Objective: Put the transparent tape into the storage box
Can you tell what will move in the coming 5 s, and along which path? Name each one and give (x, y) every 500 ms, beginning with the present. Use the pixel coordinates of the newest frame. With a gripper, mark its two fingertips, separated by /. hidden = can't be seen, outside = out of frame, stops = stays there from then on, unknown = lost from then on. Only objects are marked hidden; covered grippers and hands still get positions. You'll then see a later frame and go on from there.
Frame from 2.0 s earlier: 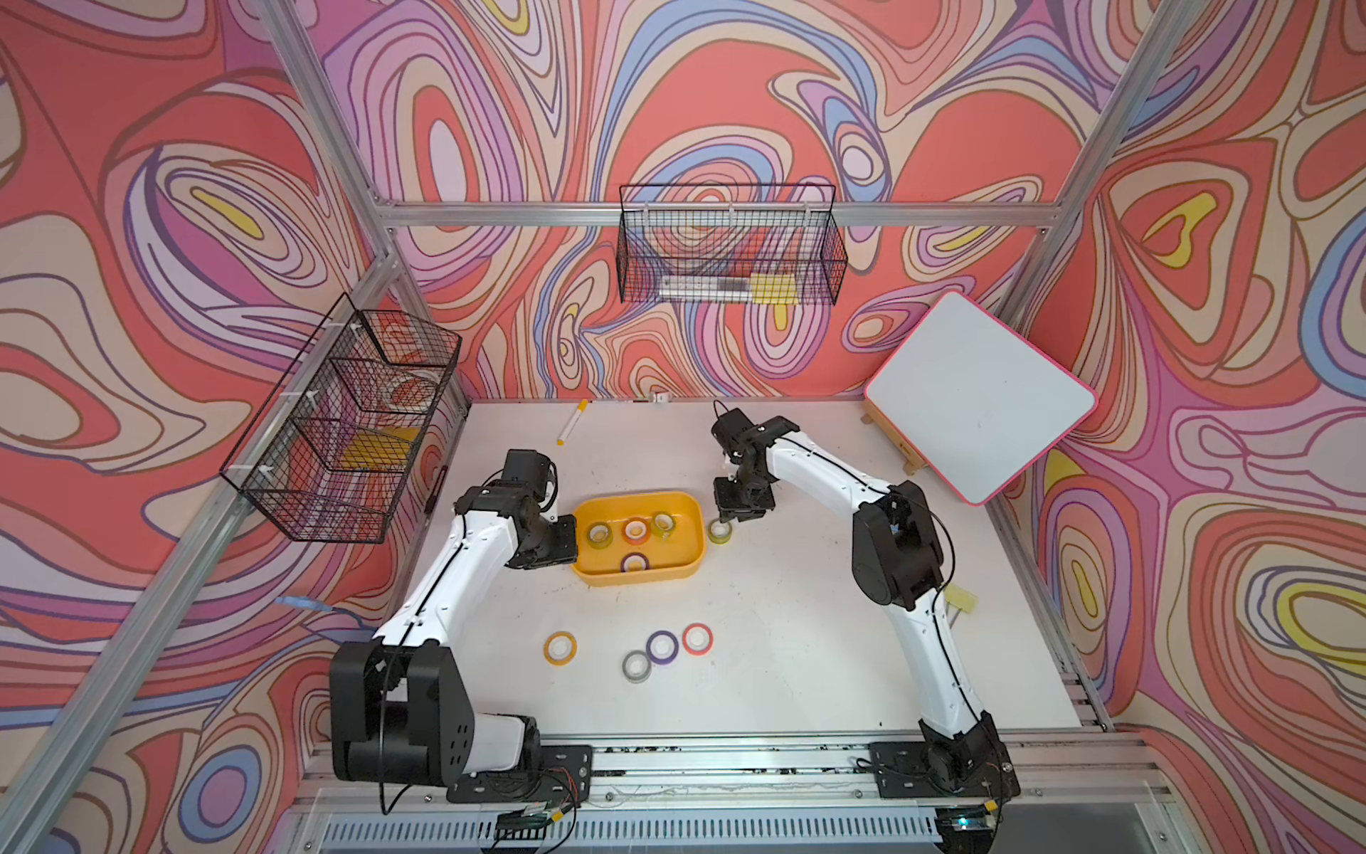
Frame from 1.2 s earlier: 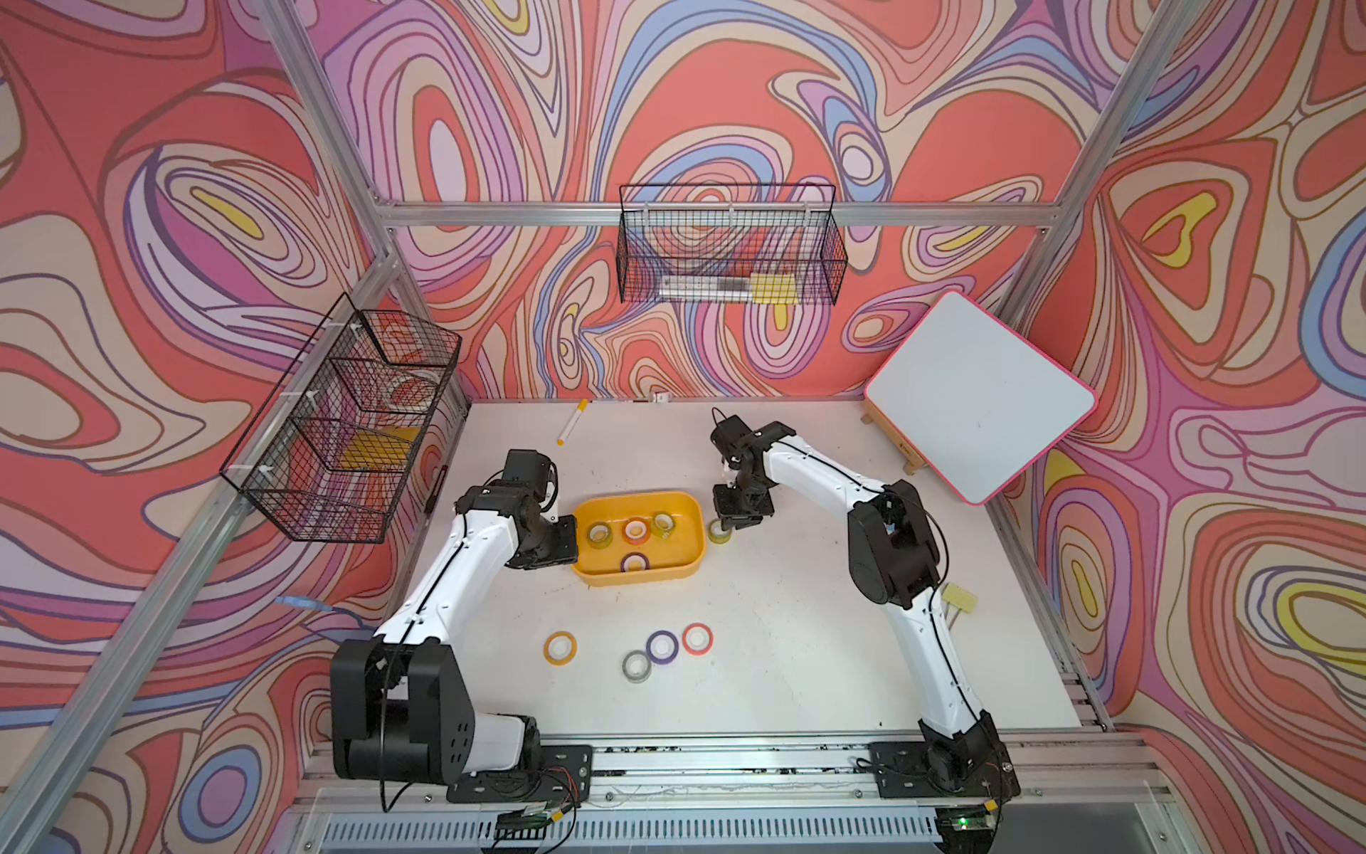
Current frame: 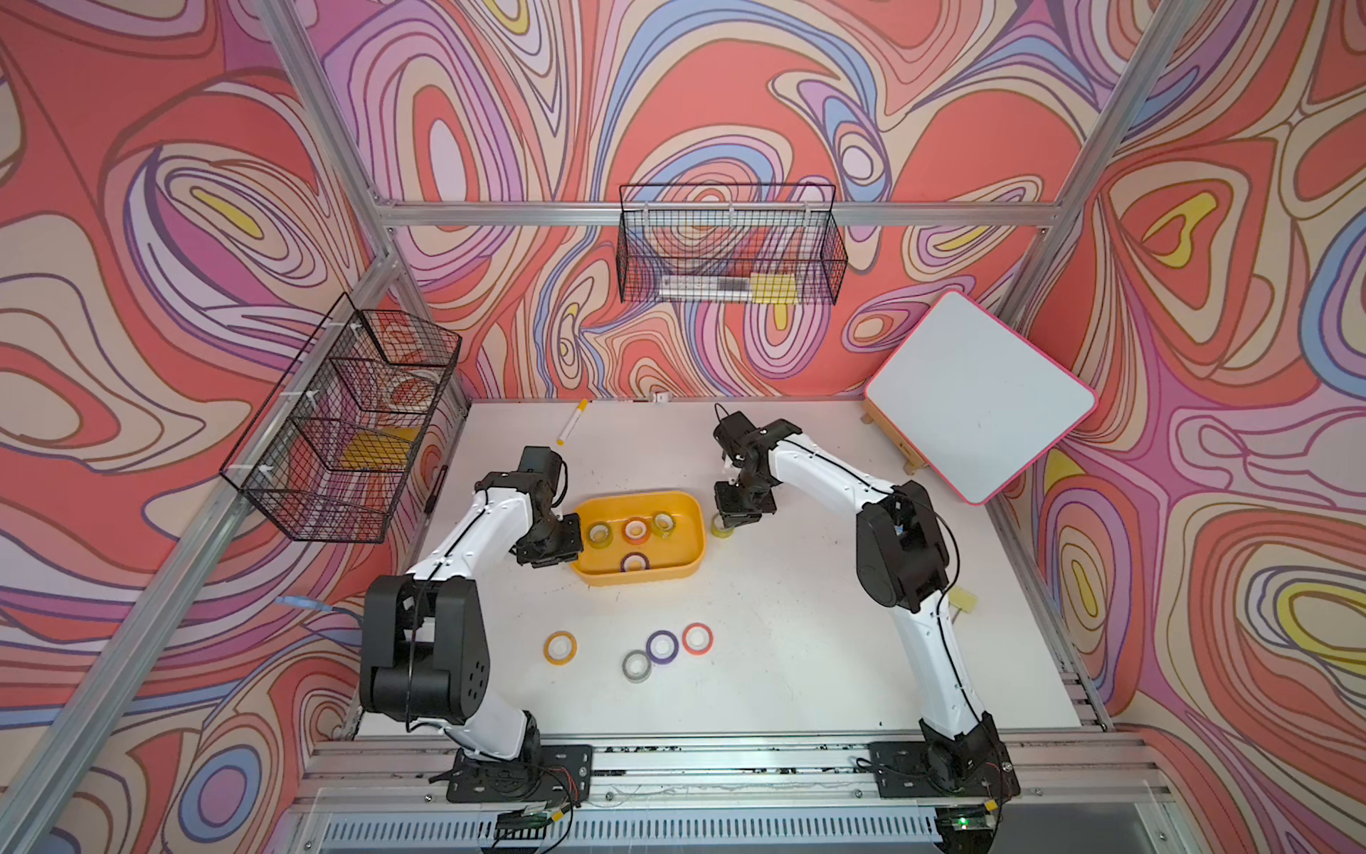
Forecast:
yellowish transparent tape roll: (721, 527) (726, 512) (688, 484) (666, 504) (666, 513) (666, 523) (671, 527) stops
robot's right gripper: (728, 525)/(733, 524) (733, 509)/(739, 509) (696, 482)/(702, 482) (668, 504)/(674, 504) (667, 517)/(672, 517) (666, 518)/(672, 518) (668, 515)/(680, 515) (669, 517)/(681, 516) (671, 534)/(683, 535) (667, 528)/(676, 528) (672, 527)/(673, 527)

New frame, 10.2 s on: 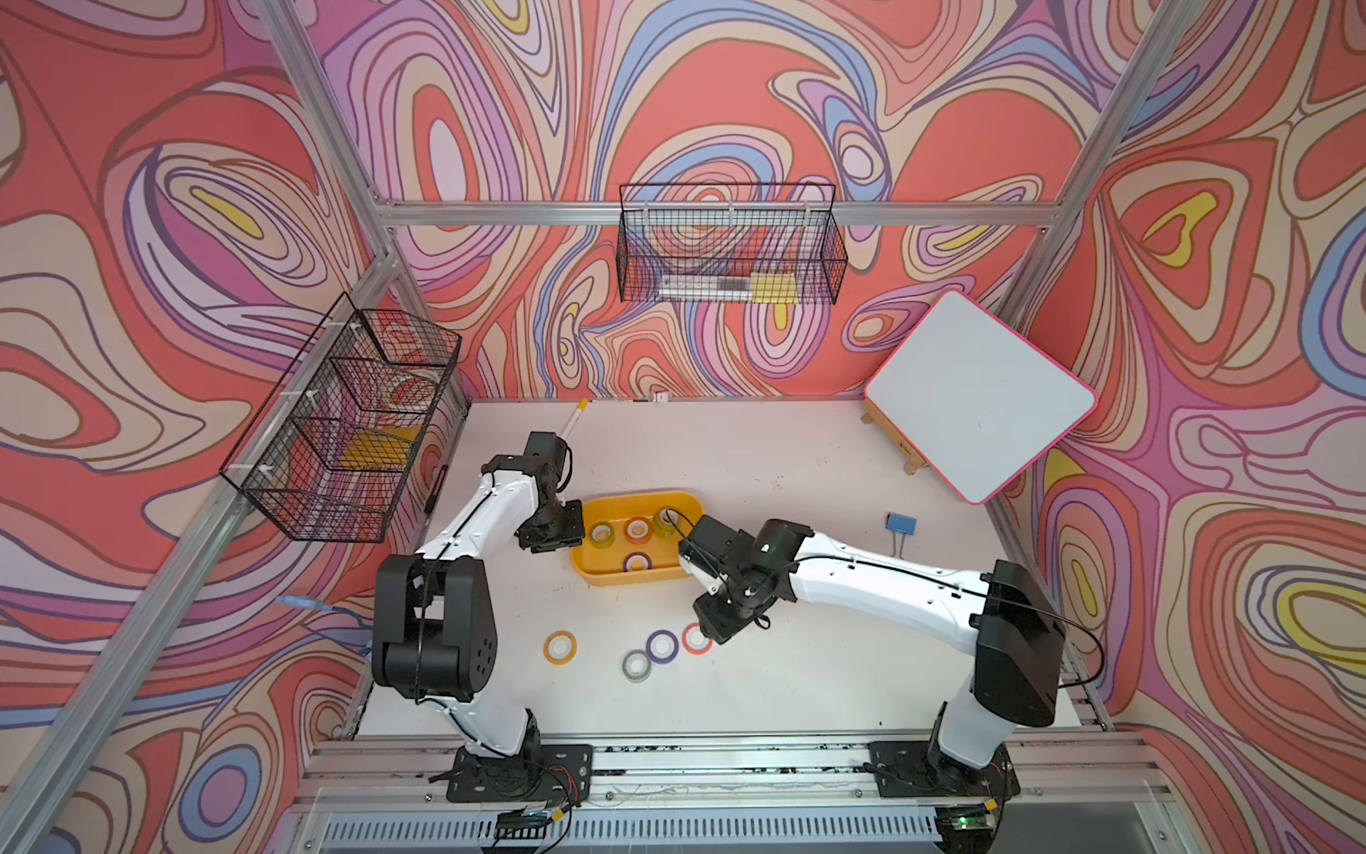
robot's right gripper: (707, 631)/(727, 616) (691, 651)/(714, 630) (690, 661)/(714, 639) (692, 664)/(718, 642) (691, 663)/(720, 640) (683, 655)/(709, 634) (685, 642)/(708, 626) (675, 627)/(699, 610) (639, 547)/(664, 533) (633, 525)/(656, 514) (623, 522)/(646, 510)

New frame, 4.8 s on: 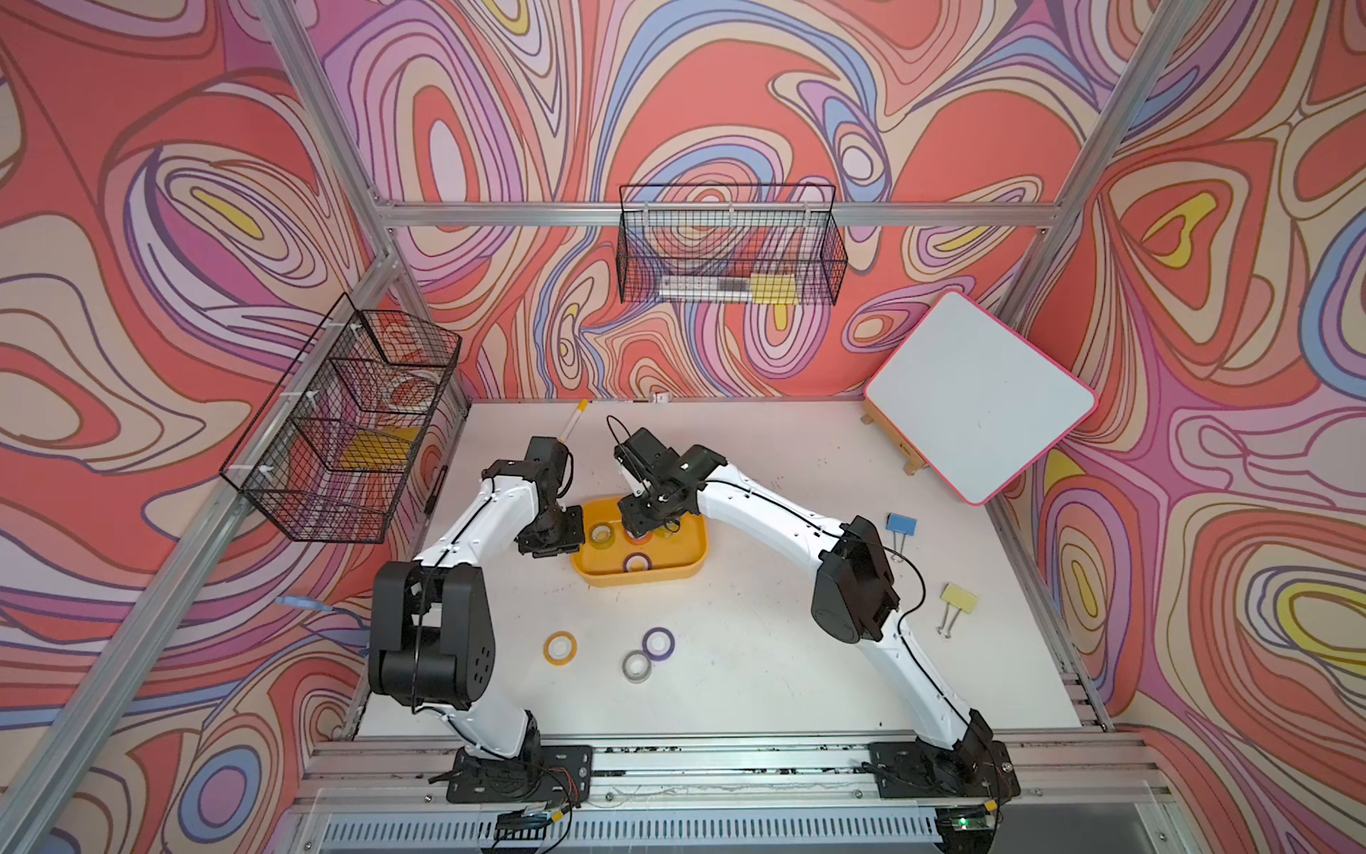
robot's right gripper: (627, 524)/(650, 512) (623, 525)/(645, 514) (627, 527)/(649, 516) (625, 528)/(649, 516) (621, 521)/(646, 509) (654, 572)/(678, 554) (660, 650)/(684, 625) stops

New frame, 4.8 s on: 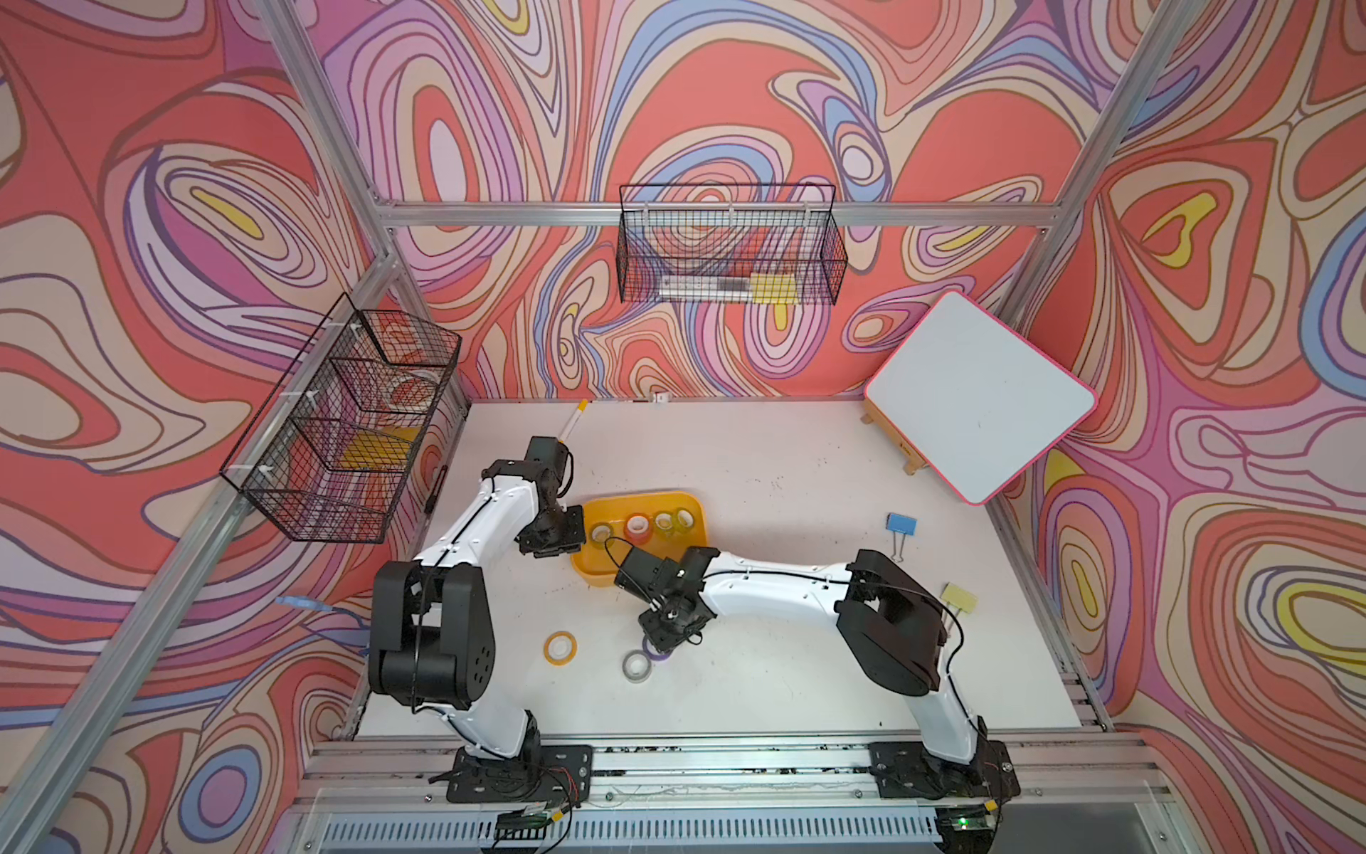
purple tape roll: (657, 643) (660, 643) (663, 642) (665, 607) (657, 553) (646, 527) (638, 531) stops
robot's right gripper: (660, 639)/(676, 629) (663, 640)/(674, 633) (670, 637)/(676, 632) (677, 604)/(683, 601) (664, 536)/(672, 534) (651, 523)/(658, 521) (645, 522)/(654, 521) (639, 513)/(649, 512) (647, 515)/(663, 511) (634, 526)/(645, 523) (633, 522)/(645, 518)

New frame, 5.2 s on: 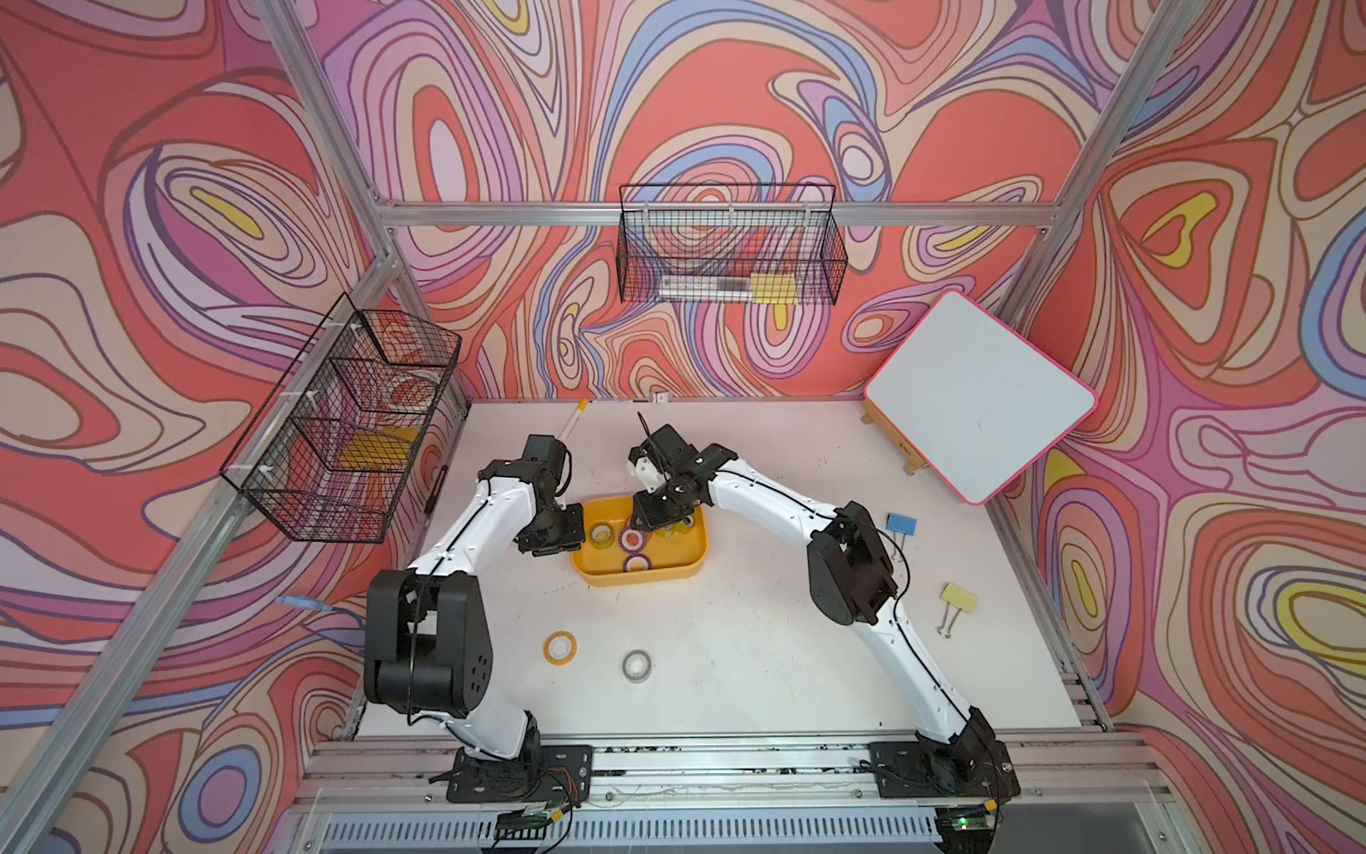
purple tape roll: (632, 538) (632, 538) (632, 538) (630, 535) (630, 529) (615, 547) (602, 566) stops
robot's left gripper: (559, 550)/(577, 547) (560, 550)/(576, 547) (559, 550)/(576, 547) (559, 552)/(576, 549) (558, 552)/(574, 549) (558, 552)/(574, 549) (558, 553)/(574, 550) (546, 538)/(577, 532) (533, 574)/(565, 564) (540, 630)/(563, 619) (548, 668)/(568, 651)
robot's right gripper: (633, 525)/(645, 521) (631, 529)/(642, 525) (635, 526)/(641, 524) (636, 521)/(638, 521) (641, 519)/(643, 518) (645, 519)/(648, 518) (639, 522)/(653, 518) (646, 522)/(664, 517) (707, 524)/(730, 520) (739, 538)/(761, 536) (748, 534)/(768, 533)

